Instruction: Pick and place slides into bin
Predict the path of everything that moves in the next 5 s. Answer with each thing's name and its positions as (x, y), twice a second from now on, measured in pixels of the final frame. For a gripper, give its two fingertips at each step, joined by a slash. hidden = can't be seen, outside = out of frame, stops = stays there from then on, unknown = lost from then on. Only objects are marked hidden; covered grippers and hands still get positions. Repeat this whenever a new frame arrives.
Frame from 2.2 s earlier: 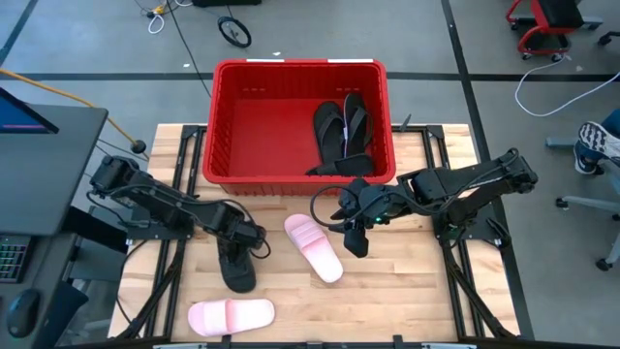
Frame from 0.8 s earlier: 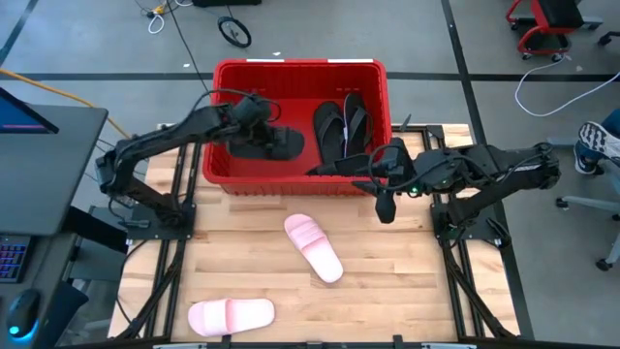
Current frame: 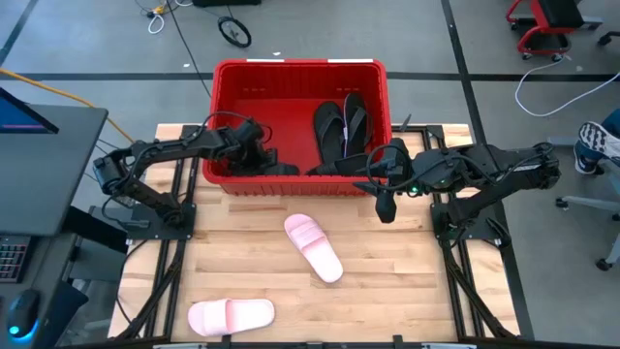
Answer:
pink slide sandal: (314, 247) (314, 247) (314, 247) (314, 247) (312, 245) (311, 217) (318, 155) (313, 121) (303, 127) stops
robot's left gripper: (263, 167)/(271, 166) (267, 141)/(275, 139) (284, 129)/(288, 131) (283, 181)/(283, 185) (283, 204)/(281, 207) (283, 206)/(282, 208) (274, 185)/(273, 186) (282, 146)/(282, 147) (284, 120)/(284, 120) (287, 112)/(287, 112) (286, 116)/(286, 117)
robot's right gripper: (353, 184)/(356, 173) (353, 185)/(356, 175) (350, 251)/(350, 240) (322, 242)/(321, 232) (306, 239)/(305, 230) (304, 241)/(304, 241) (343, 128)/(343, 127) (315, 99)/(316, 99) (308, 109)/(308, 109) (304, 116)/(305, 114) (301, 117)/(306, 110)

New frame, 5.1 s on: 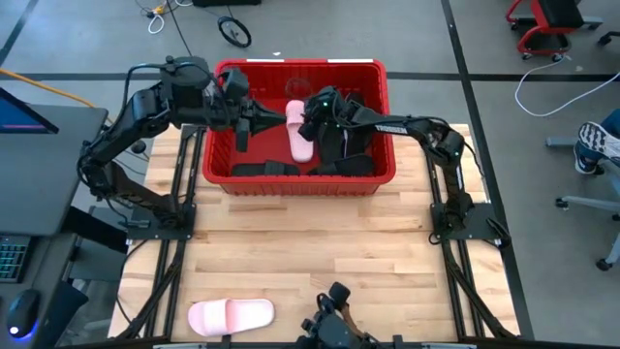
pink slide sandal: (231, 316) (231, 316) (231, 316) (231, 316) (231, 316) (232, 315) (232, 315) (270, 294) (299, 276) stops
robot's left gripper: (285, 120)/(285, 121) (256, 196)/(257, 197) (230, 289)/(234, 294) (199, 311)/(210, 313) (207, 311)/(216, 314) (247, 299)/(252, 300) (250, 315)/(251, 315) (288, 276)/(288, 277) (306, 251)/(307, 251) (312, 256)/(312, 256) (301, 263)/(301, 263)
robot's right gripper: (301, 114)/(307, 106) (316, 151)/(318, 144) (329, 235)/(325, 223) (313, 286)/(310, 274) (311, 306)/(310, 295) (312, 309)/(311, 297) (319, 320)/(317, 308) (318, 318)/(316, 306) (322, 304)/(321, 292) (322, 291)/(320, 280) (309, 275)/(307, 265)

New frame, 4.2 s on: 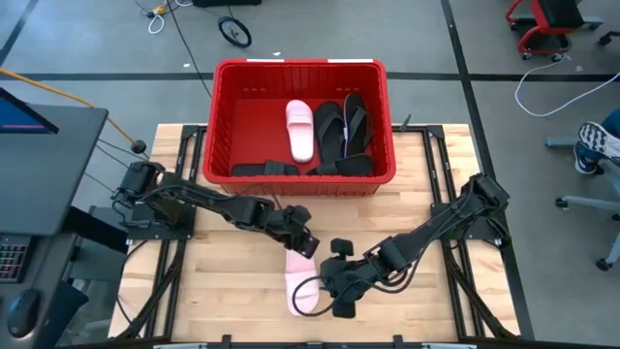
pink slide sandal: (301, 274) (301, 274) (301, 274) (303, 276) (285, 244) (292, 181) (316, 98) (322, 82) (329, 66) (332, 57) (333, 54)
robot's left gripper: (312, 250)/(313, 250) (310, 260)/(310, 261) (284, 247)/(283, 248) (273, 236)/(273, 237) (274, 238)/(273, 240) (279, 227)/(278, 229) (270, 141)/(274, 147) (301, 95)/(315, 109) (326, 83)/(340, 96) (328, 72)/(340, 82) (333, 75)/(334, 76)
robot's right gripper: (321, 290)/(321, 278) (312, 285)/(310, 275) (308, 276)/(305, 266) (313, 292)/(310, 284) (298, 292)/(298, 291) (306, 139)/(306, 139) (316, 93)/(316, 93) (339, 54)/(339, 54) (342, 55)/(342, 55) (338, 63)/(338, 63) (340, 64)/(338, 63)

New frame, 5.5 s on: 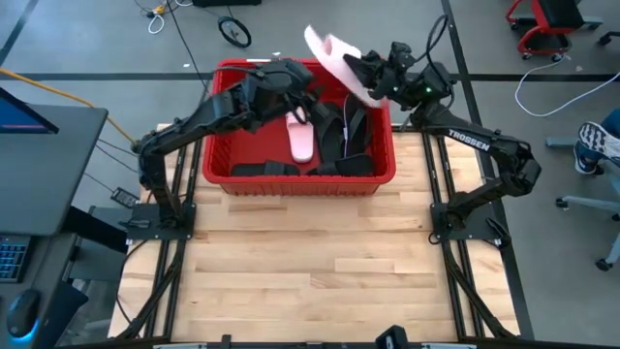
pink slide sandal: (344, 65) (341, 72) (313, 120) (291, 123) (272, 124) (265, 124) (260, 131) stops
robot's left gripper: (318, 77)/(325, 84) (294, 64)/(309, 75) (267, 26)/(280, 36) (262, 26)/(274, 37) (247, 34)/(260, 45) (246, 49)/(258, 61) (245, 57)/(256, 68) (242, 93)/(252, 102) (257, 130)/(258, 131) (265, 143)/(265, 143) (254, 123)/(254, 123)
robot's right gripper: (344, 55)/(343, 52) (334, 65)/(334, 65) (300, 107)/(301, 107) (260, 96)/(261, 97) (259, 115)/(264, 116) (254, 116)/(261, 117) (256, 123)/(263, 124) (282, 132)/(283, 124) (323, 150)/(323, 140) (345, 130)/(346, 130) (343, 126)/(343, 126)

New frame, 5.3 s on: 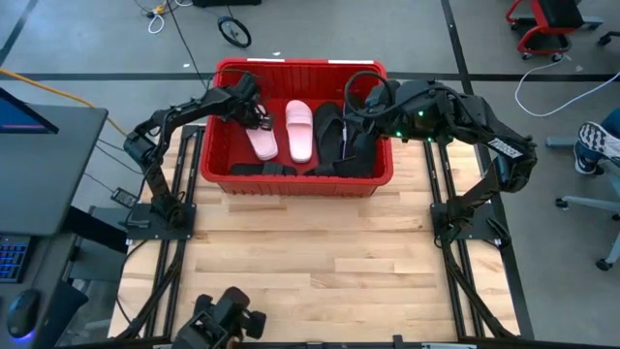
black slide sandal: (263, 170) (263, 169) (263, 169) (263, 169) (263, 169) (263, 169) (263, 169) (263, 169) (267, 173) (272, 178) (276, 182)
robot's left gripper: (255, 125)/(255, 125) (258, 109)/(258, 109) (277, 97)/(277, 97) (208, 91)/(209, 92) (185, 147)/(185, 148) (209, 155)/(209, 156) (214, 151)/(215, 152) (223, 153)/(223, 155) (230, 180)/(230, 180) (220, 190)/(220, 191) (221, 217)/(220, 217)
robot's right gripper: (345, 119)/(345, 119) (346, 115)/(346, 115) (365, 119)/(366, 118) (409, 129)/(409, 128) (431, 150)/(431, 149) (430, 192)/(430, 192) (421, 186)/(421, 185) (404, 190)/(404, 190) (401, 180)/(401, 180) stops

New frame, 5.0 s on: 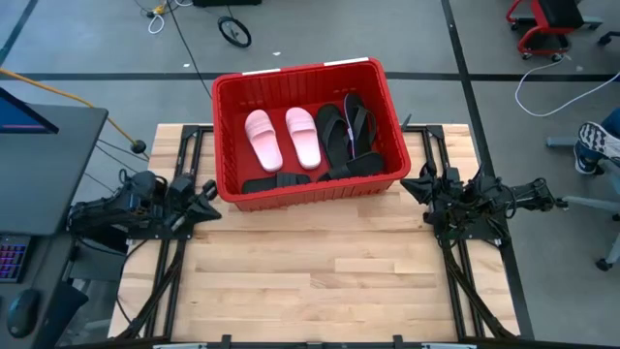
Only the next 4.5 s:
robot's left gripper: (221, 217)/(220, 217) (194, 256)/(194, 256) (219, 247)/(219, 248) (227, 246)/(226, 247) (231, 240)/(230, 241) stops

